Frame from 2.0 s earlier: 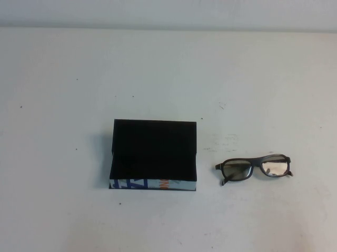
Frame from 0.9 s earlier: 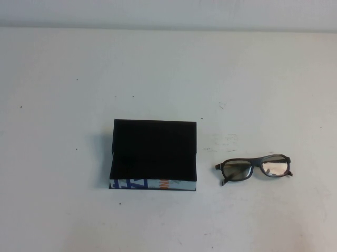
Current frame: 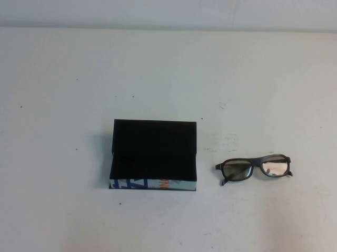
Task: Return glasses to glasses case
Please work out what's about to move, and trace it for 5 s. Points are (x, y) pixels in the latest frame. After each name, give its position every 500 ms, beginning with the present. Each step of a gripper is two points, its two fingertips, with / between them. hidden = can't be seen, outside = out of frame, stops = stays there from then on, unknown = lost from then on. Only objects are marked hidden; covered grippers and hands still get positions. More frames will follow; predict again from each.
black-framed glasses: (254, 169) (254, 169) (254, 169) (254, 169) (254, 169) (254, 169) (254, 169) (254, 169) (255, 169) (244, 165) (184, 160)
robot's right gripper: outside outside (328, 201)/(328, 201) (286, 198)/(286, 198) (273, 171)/(274, 168) (258, 165)/(255, 149) (259, 170)/(253, 154) (255, 173)/(249, 158) (256, 170)/(254, 165) (253, 167)/(253, 165) (176, 163)/(176, 160)

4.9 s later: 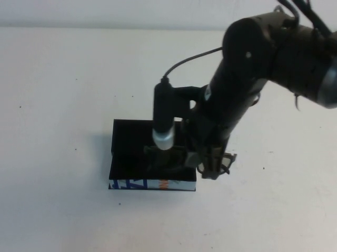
black-framed glasses: (190, 160) (157, 162) (155, 169) (155, 169) (154, 168) (153, 167) (153, 166) (153, 166) (153, 168) stops
robot's right gripper: (190, 161)/(190, 159) (155, 162)/(155, 159) (152, 170)/(152, 168) (152, 170)/(152, 168) (150, 168)/(150, 165) (154, 169)/(155, 155) (149, 153)/(152, 142) (108, 151)/(108, 151) (112, 160)/(112, 160) (142, 135)/(142, 134) (188, 90)/(188, 90)

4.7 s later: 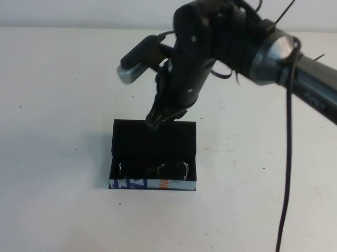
robot's left gripper: outside outside outside (52, 201)/(53, 201) (138, 208)/(138, 208) (125, 194)/(125, 194) (140, 176)/(140, 176) (145, 175)/(145, 175) (142, 194)/(142, 194) (144, 189)/(144, 189) (144, 189)/(144, 189)
robot's right gripper: (167, 117)/(167, 117) (188, 89)/(188, 89) (187, 90)/(188, 90) (187, 95)/(187, 94) (188, 95)/(188, 95) (197, 87)/(197, 87) (187, 82)/(187, 82) (179, 87)/(179, 87) (179, 87)/(179, 87) (177, 91)/(177, 91) (176, 105)/(176, 105)

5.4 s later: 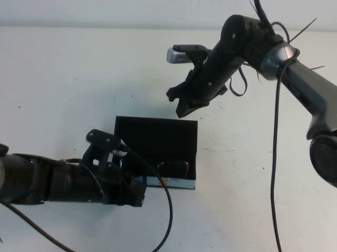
black glasses case with printed side: (154, 152) (154, 152) (154, 152) (154, 154) (153, 160) (153, 165) stops
robot's left gripper: (144, 189)/(144, 189) (144, 189)/(144, 189) (143, 189)/(143, 189) (143, 188)/(143, 188) (139, 185)/(139, 185) (124, 195)/(124, 195) (114, 187)/(115, 187) (111, 178)/(111, 178) (105, 168)/(105, 168) outside outside
robot's right gripper: (180, 114)/(180, 114) (174, 113)/(174, 113) (176, 118)/(176, 118) (173, 119)/(173, 119) (175, 149)/(175, 149) (179, 182)/(179, 182) (160, 182)/(160, 182) (175, 173)/(176, 173) (177, 184)/(177, 184) (218, 175)/(218, 175) (287, 179)/(287, 179)

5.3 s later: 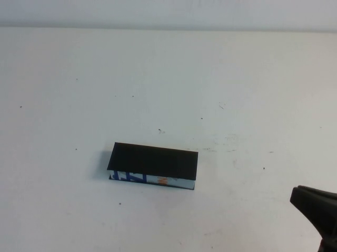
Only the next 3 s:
robot's right gripper: (294, 194)/(294, 194) (305, 193)/(305, 193) outside outside stops

